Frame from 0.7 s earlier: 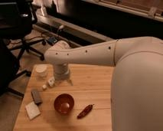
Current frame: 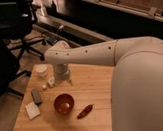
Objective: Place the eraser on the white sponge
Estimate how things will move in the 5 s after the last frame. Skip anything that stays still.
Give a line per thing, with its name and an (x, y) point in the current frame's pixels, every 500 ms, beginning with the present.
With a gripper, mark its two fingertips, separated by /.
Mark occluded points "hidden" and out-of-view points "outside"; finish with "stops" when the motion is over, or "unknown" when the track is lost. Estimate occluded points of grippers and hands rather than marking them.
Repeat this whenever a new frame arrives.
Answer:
robot's right gripper: (57, 87)/(73, 85) (57, 87)/(73, 85) (57, 87)/(73, 85) (57, 87)/(73, 85) (48, 86)/(64, 84) (39, 90)/(55, 86) (32, 96)/(47, 89) (27, 99)/(41, 92) (29, 99)/(43, 92) (30, 100)/(44, 94) (32, 99)/(42, 95)

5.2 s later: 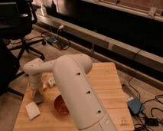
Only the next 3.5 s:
gray rectangular eraser: (37, 96) (39, 94) (38, 96) (34, 106) (33, 109) (32, 110) stops
robot's right gripper: (34, 99)/(40, 96) (38, 97)/(39, 96) (38, 95)/(39, 94) (32, 105)/(33, 104) (27, 109)/(30, 107) (23, 117)/(35, 105) (21, 119)/(37, 102) (19, 116)/(37, 101)

